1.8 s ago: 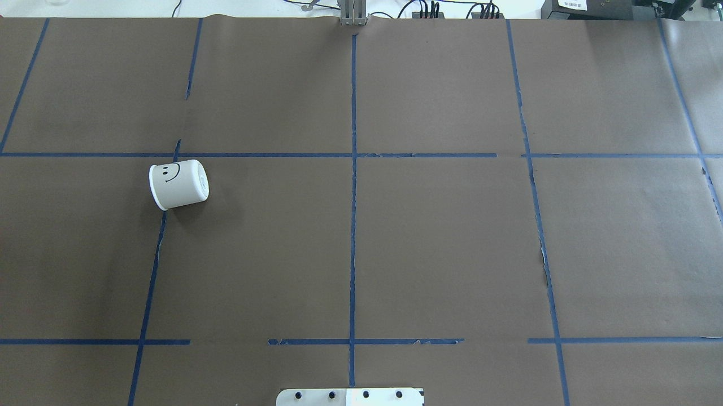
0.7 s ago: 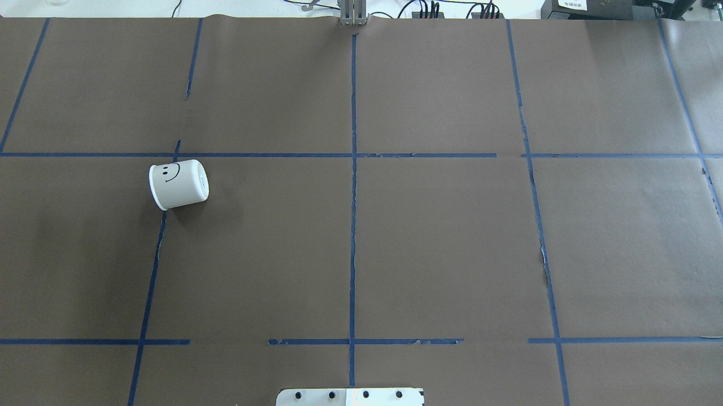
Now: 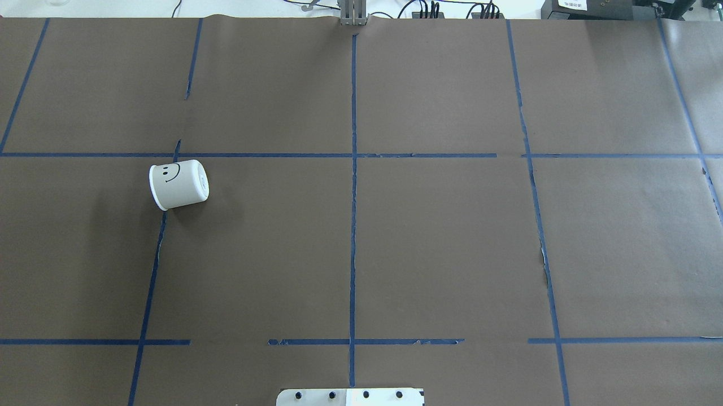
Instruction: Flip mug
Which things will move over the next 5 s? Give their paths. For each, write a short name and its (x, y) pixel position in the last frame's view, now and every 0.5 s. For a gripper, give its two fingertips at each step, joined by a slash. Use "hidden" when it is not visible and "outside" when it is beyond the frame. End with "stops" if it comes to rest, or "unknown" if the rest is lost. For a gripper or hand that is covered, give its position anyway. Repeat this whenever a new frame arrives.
robot's left gripper: outside outside/(25, 119) (28, 158)/(46, 146) (65, 172)/(76, 156) (97, 187)/(100, 168) (121, 197)/(119, 176) (142, 196)/(140, 174) (156, 191)/(154, 170) (161, 191)/(160, 169) (167, 190)/(168, 170) (176, 181)/(176, 176)

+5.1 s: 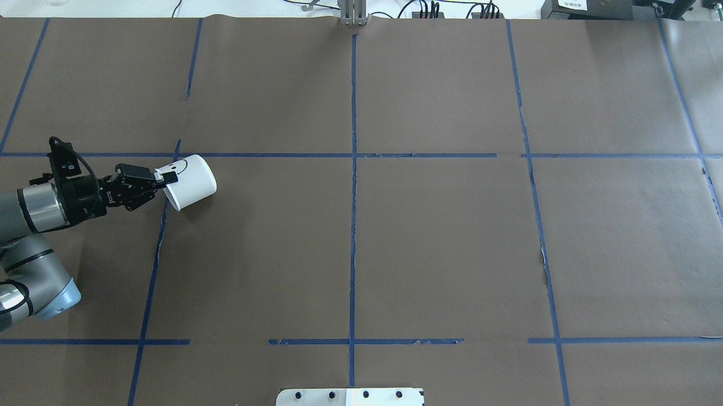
white mug with smiley face: (186, 182) (204, 178) (227, 161) (259, 137) (293, 135) (332, 160) (356, 179) hidden hidden hidden (351, 210)
robot's left gripper: (176, 180)/(177, 177) (194, 176)/(195, 174) (214, 155)/(215, 153) (272, 122)/(275, 120) (305, 124)/(308, 122) (346, 163)/(349, 163) (383, 185)/(387, 186) (376, 192)/(379, 193) (365, 204)/(368, 205) (364, 212)/(367, 213) (351, 210)/(374, 220)

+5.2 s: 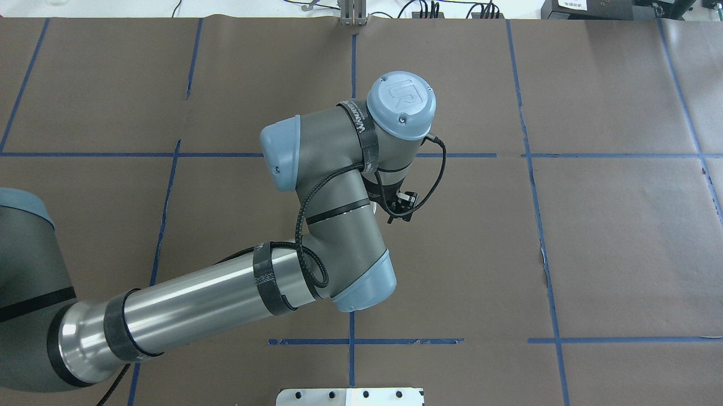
robot's left gripper: (346, 202)/(383, 218) (306, 146)/(355, 163) (236, 107)/(286, 120) (134, 73)/(178, 92) outside/(35, 87) outside outside outside outside outside outside

